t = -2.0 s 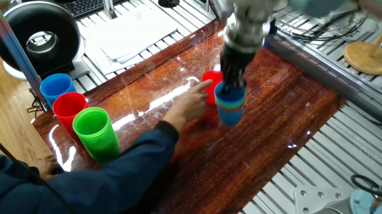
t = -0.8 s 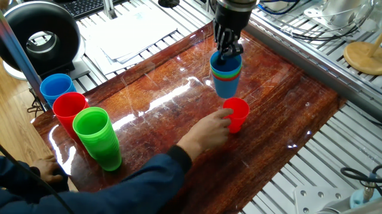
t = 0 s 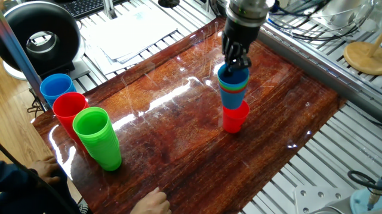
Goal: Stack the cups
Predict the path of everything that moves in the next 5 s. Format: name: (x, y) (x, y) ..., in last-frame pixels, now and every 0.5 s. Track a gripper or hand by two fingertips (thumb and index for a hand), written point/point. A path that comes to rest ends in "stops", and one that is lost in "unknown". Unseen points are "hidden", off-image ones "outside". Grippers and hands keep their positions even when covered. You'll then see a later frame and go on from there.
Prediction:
red plastic cup: (235, 115) (235, 115) (239, 116) (256, 120) (259, 120) stops
stack of multicoloured cups: (233, 86) (238, 93) (245, 100) (282, 118) (289, 120) (288, 118) stops
hand on the left: (59, 179)/(59, 166) (57, 179)/(58, 166) (56, 178)/(58, 166) (56, 178)/(58, 166) (55, 178)/(58, 166) (53, 176)/(58, 166) (61, 166)/(64, 160) (76, 168)/(81, 168) (74, 169)/(80, 168) stops
gripper: (227, 75)/(226, 75) (231, 82)/(231, 82) (233, 90)/(230, 82) (233, 91)/(230, 84) (232, 90)/(229, 84) (234, 88)/(232, 82) (235, 78)/(234, 77) (235, 69)/(235, 69) (238, 63)/(238, 63) (236, 61)/(236, 61) (236, 60)/(236, 60)

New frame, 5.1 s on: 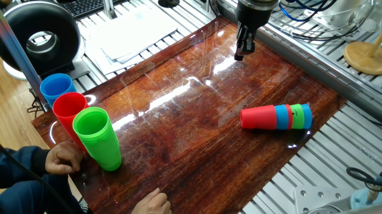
red plastic cup: (258, 117) (258, 117) (258, 117) (258, 117) (259, 116) (256, 114) (239, 119) (212, 114) (206, 99) (206, 83) (205, 97)
stack of multicoloured cups: (288, 117) (288, 117) (288, 117) (288, 117) (287, 113) (280, 100) (256, 102) (212, 96) (206, 84) (210, 69) (205, 82)
hand on the right: (159, 188)/(166, 196) (159, 188)/(166, 196) (159, 188)/(166, 196) (214, 138)/(239, 155) (248, 104)/(284, 127) (244, 108)/(276, 124) (227, 113)/(253, 127) (199, 108)/(228, 105) (197, 103)/(221, 102) (194, 82)/(221, 83) (192, 90)/(219, 88)
gripper: (236, 60)/(236, 60) (237, 61)/(237, 61) (242, 58)/(242, 58) (260, 59)/(260, 59) (264, 62)/(263, 62) (263, 65)/(262, 64) (263, 65)/(262, 65) (260, 66)/(260, 66) (257, 65)/(257, 64) (254, 65)/(254, 65) (253, 64)/(253, 64)

